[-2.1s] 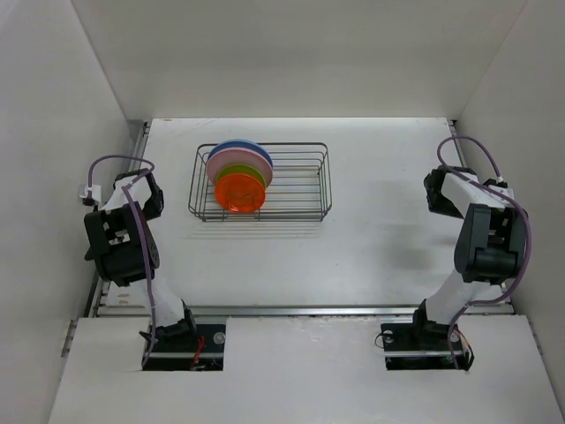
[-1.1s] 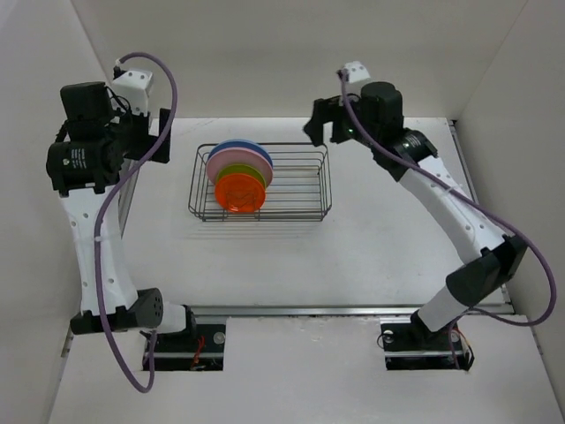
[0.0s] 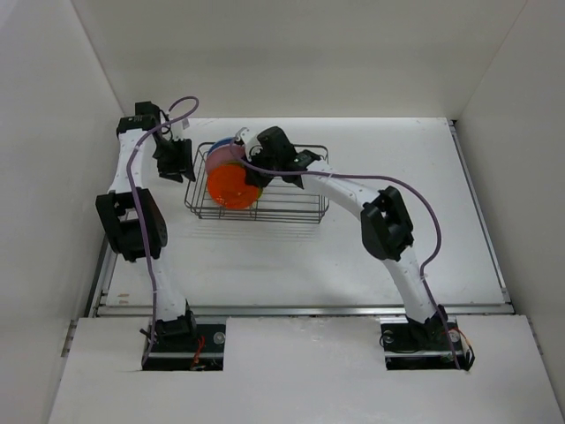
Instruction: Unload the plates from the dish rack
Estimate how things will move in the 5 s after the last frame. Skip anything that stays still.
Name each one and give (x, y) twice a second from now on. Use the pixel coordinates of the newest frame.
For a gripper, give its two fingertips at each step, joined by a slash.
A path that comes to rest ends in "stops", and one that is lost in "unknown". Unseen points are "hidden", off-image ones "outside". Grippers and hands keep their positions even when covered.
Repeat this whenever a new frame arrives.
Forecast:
orange plate: (233, 186) (236, 135) (359, 121) (355, 176) (357, 183) stops
green plate: (238, 184) (239, 186) (237, 186) (237, 186) (231, 189) (231, 189) (231, 188) (231, 186) (229, 183) (224, 177) (226, 158)
blue plate: (239, 162) (239, 166) (238, 165) (237, 165) (231, 168) (231, 168) (230, 167) (228, 165) (227, 165) (227, 164) hidden
robot's left gripper: (184, 181)/(194, 180) (192, 184)/(193, 184) (190, 184)/(191, 184) (189, 184)/(190, 184) (183, 190)/(184, 190) stops
robot's right gripper: (247, 182)/(247, 182) (253, 134)/(255, 133) (367, 132)/(368, 133) (363, 183)/(366, 187) (359, 169)/(376, 179) (256, 151)/(275, 141) (224, 184)/(238, 172) (229, 179)/(243, 171) (235, 173)/(250, 163) (246, 172)/(246, 172) (248, 150)/(248, 150)

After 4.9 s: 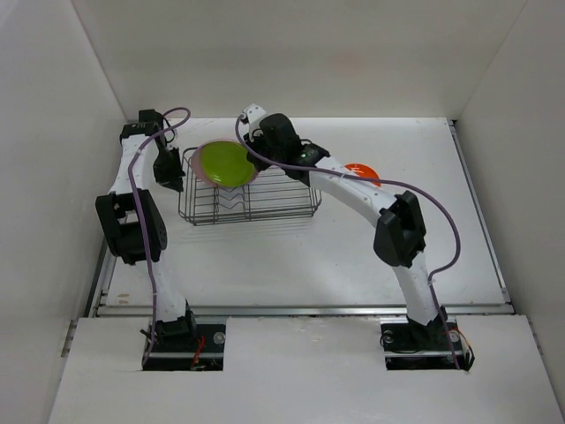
green plate: (227, 163) (223, 134) (279, 125) (358, 158) (360, 183) stops
pink plate: (225, 163) (244, 173) (246, 174) (246, 174) (246, 174) (246, 174) (245, 167) (248, 125) (335, 166) (344, 244) (346, 245)
robot's left gripper: (181, 190)/(182, 190) (179, 189)/(180, 189) (179, 189)/(180, 189) (179, 189)/(180, 189) (179, 189)/(180, 189) (179, 189)/(179, 189) (176, 185)/(177, 185) (174, 186)/(175, 186) (173, 186)/(174, 185) (174, 185)/(174, 185) (157, 146)/(190, 147)
robot's right gripper: (248, 156)/(248, 156) (252, 128)/(252, 128) (304, 129)/(304, 129) (390, 158)/(390, 158) (376, 181)/(387, 190) (290, 167)/(306, 158) (258, 157)/(260, 155) (267, 122)/(272, 120) (369, 185)/(372, 186) (358, 242)/(368, 249) (360, 212)/(386, 221)

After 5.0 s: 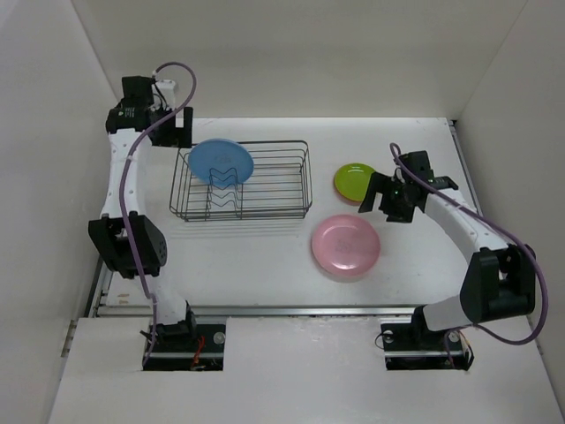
blue plate: (222, 163) (222, 162) (227, 144) (229, 104) (223, 113) (229, 115) (242, 116) (334, 194) (343, 229) (346, 244) (346, 244)
wire dish rack: (242, 180) (242, 180) (263, 159) (263, 159) (260, 160) (233, 169) stops
robot's left gripper: (160, 141)/(192, 144) (209, 144)/(217, 150) (205, 137)/(207, 139) (200, 105)/(203, 105) (196, 120)/(198, 120) (202, 125)/(205, 125) (215, 127)/(217, 127) (307, 188)/(309, 189) (317, 216)/(330, 225) (298, 168)/(323, 191) (72, 154)/(112, 137)
robot's right gripper: (360, 211)/(386, 220) (349, 207)/(375, 213) (343, 207)/(370, 211) (322, 132)/(348, 135) (321, 150)/(325, 151) (294, 186)/(296, 187) (315, 149)/(341, 164) (423, 150)/(450, 175) (433, 170)/(463, 194) (439, 173)/(470, 197) (501, 175)/(539, 206)

